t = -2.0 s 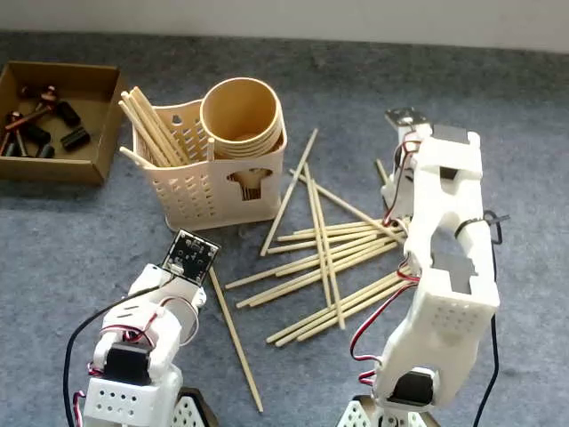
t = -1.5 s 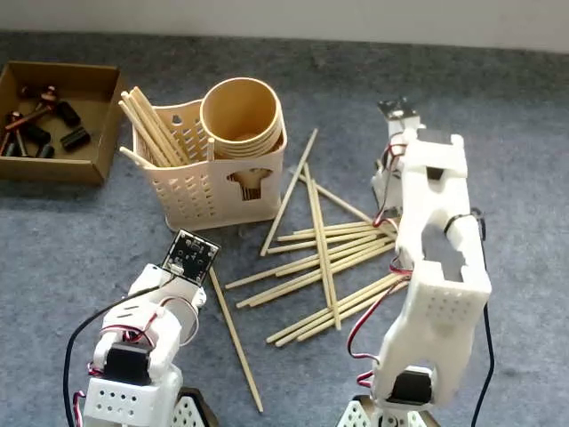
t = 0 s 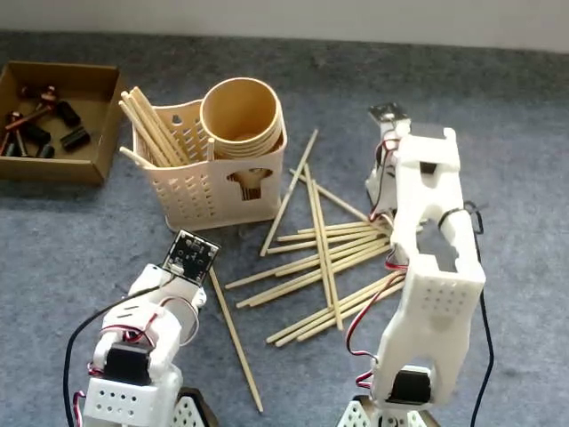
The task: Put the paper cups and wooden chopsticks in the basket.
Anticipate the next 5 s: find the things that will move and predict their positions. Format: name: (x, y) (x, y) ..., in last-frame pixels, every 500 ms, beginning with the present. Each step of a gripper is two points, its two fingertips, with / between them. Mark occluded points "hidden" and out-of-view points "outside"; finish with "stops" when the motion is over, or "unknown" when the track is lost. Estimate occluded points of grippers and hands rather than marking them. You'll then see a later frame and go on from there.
wooden chopstick: (400, 231) (390, 242) (390, 241) (393, 237) (397, 231) (380, 223) (350, 216) (303, 181) (231, 93) (176, 44) (171, 56)
right gripper: (385, 212)/(407, 210) (384, 203)/(398, 202) (384, 205)/(396, 204) (385, 211)/(396, 210) (390, 198)/(399, 198) (374, 186)/(384, 186) (345, 178)/(356, 177) (297, 142)/(311, 140) (221, 58)/(239, 54) (167, 8)/(184, 7) (152, 10)/(168, 6)

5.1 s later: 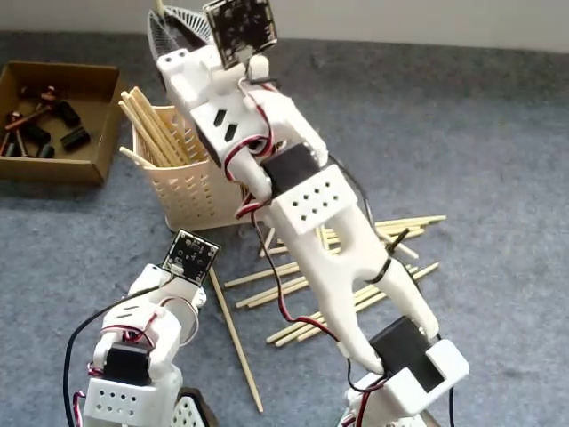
wooden chopstick: (172, 61) (177, 80) (169, 118) (164, 135) stops
wooden chopstick: (354, 213) (354, 213) (354, 213) hidden (354, 213) (354, 213) (354, 213) (354, 213) (363, 216) (375, 224) (375, 224)
left gripper: (185, 294)/(192, 296) (185, 294)/(192, 296) (181, 292)/(188, 295) (162, 286)/(169, 288) stops
right gripper: (150, 12)/(166, 8) (160, 42)/(175, 34) (168, 70)/(190, 56) (212, 131)/(236, 115) (327, 197)/(357, 189) (345, 212)/(373, 205) (349, 219)/(373, 212) (352, 221)/(373, 214) (357, 214)/(368, 212) (369, 218)/(379, 215) (365, 212)/(378, 209)

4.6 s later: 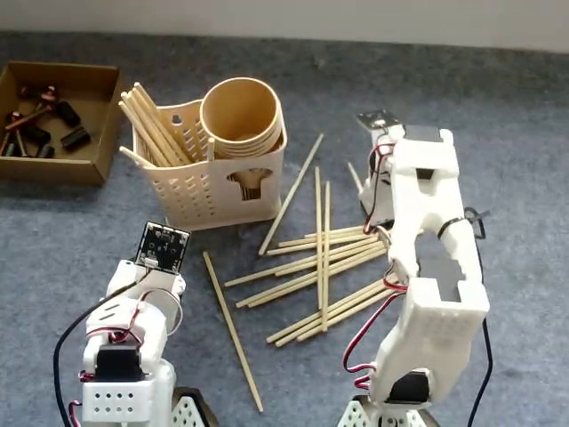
wooden chopstick: (377, 226) (374, 223) (372, 221) (371, 222) (366, 223) (365, 221) (368, 216) (373, 216) (371, 231) (350, 225) (320, 203)
right gripper: (371, 219)/(381, 216) (364, 211)/(377, 208) (357, 203)/(372, 199) (352, 212)/(373, 208) (355, 212)/(369, 209) (354, 208)/(364, 205) (357, 198)/(366, 195) (361, 189)/(371, 187) (364, 192)/(374, 191) (348, 184)/(360, 184) (319, 169)/(333, 169)

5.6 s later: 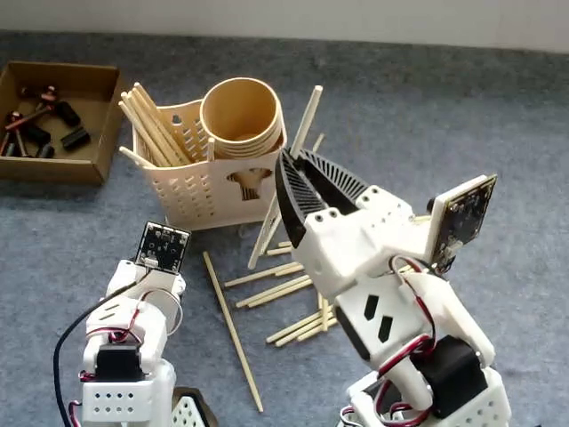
wooden chopstick: (284, 177) (247, 148) (210, 120) (192, 126) (187, 155) (184, 173) stops
wooden chopstick: (326, 256) (326, 256) (326, 256) (326, 256) (326, 256) (326, 256) (326, 256) (326, 256) (321, 250) (316, 250) (315, 250)
left gripper: (162, 286)/(169, 288) (162, 286)/(169, 288) (162, 286)/(169, 288) (162, 286)/(169, 288) (162, 286)/(169, 288) (151, 287)/(158, 288) (123, 287)/(131, 287) (96, 288)/(103, 286) stops
right gripper: (284, 150)/(300, 151) (243, 119)/(259, 119) (202, 88)/(218, 86) (192, 87)/(211, 79) (201, 106)/(226, 90) (209, 148)/(236, 129) (212, 224)/(238, 209) (216, 301)/(240, 289) (214, 301)/(234, 290) (213, 296)/(225, 291) (212, 291)/(222, 287)

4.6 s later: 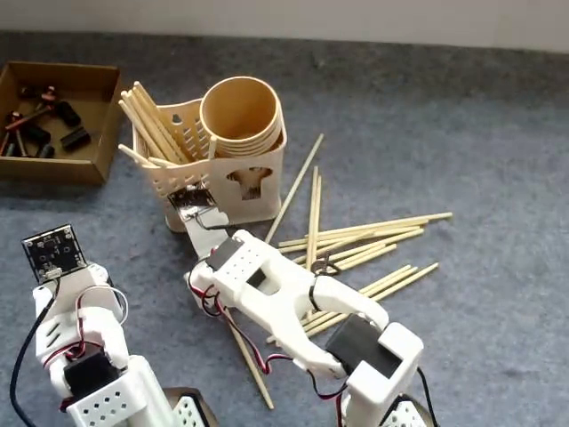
wooden chopstick: (236, 332) (238, 334) (230, 315) (217, 226) (203, 140) (189, 117) (185, 112) (195, 135) (203, 158) (186, 136) (186, 136)
right gripper: (213, 295)/(223, 291) (212, 290)/(222, 286) (201, 268)/(213, 262) (202, 181)/(217, 177) (202, 97)/(219, 94) (176, 70)/(192, 65) (164, 69)/(178, 63) (173, 101)/(185, 95) (176, 117)/(202, 104) (204, 138)/(231, 117) (298, 173)/(325, 161)

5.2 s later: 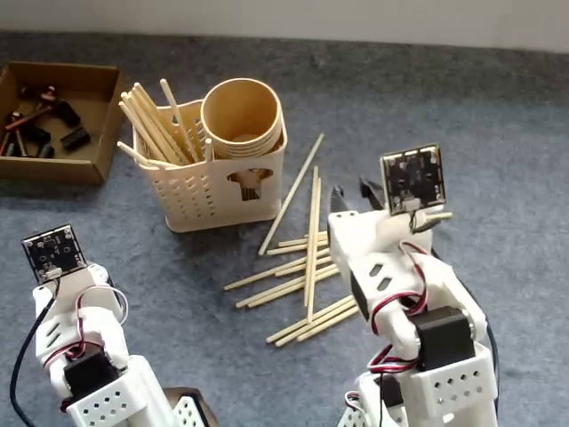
wooden chopstick: (311, 237) (311, 237) (311, 237) (306, 235) (302, 234) (297, 233) (297, 233) (296, 236) (302, 239) (294, 238) (280, 236)
wooden chopstick: (315, 250) (315, 250) (315, 250) (310, 249) (305, 248) (300, 246) (300, 246) (298, 251) (304, 255) (300, 259) (276, 254)
wooden chopstick: (349, 253) (349, 253) (349, 253) (348, 251) (346, 250) (344, 249) (347, 251) (347, 241) (350, 246) (356, 246) (358, 234)
wooden chopstick: (299, 260) (299, 260) (299, 260) (298, 260) (296, 260) (295, 261) (295, 261) (300, 264) (303, 267) (318, 284) (317, 279)
wooden chopstick: (311, 275) (311, 275) (311, 275) (311, 275) (310, 274) (309, 274) (309, 274) (309, 274) (310, 275) (322, 288) (324, 286)
wooden chopstick: (323, 276) (323, 276) (323, 276) (323, 276) (323, 276) (323, 276) (323, 276) (323, 276) (323, 276) (331, 296) (331, 296)
right gripper: (336, 187)/(363, 179) (350, 222)/(377, 221) (363, 238)/(388, 247) (364, 238)/(386, 248) (365, 237)/(384, 249) (366, 236)/(382, 250) (366, 234)/(380, 247) (367, 229)/(377, 238) (371, 231)/(379, 239) (372, 225)/(380, 233) (376, 212)/(383, 219)

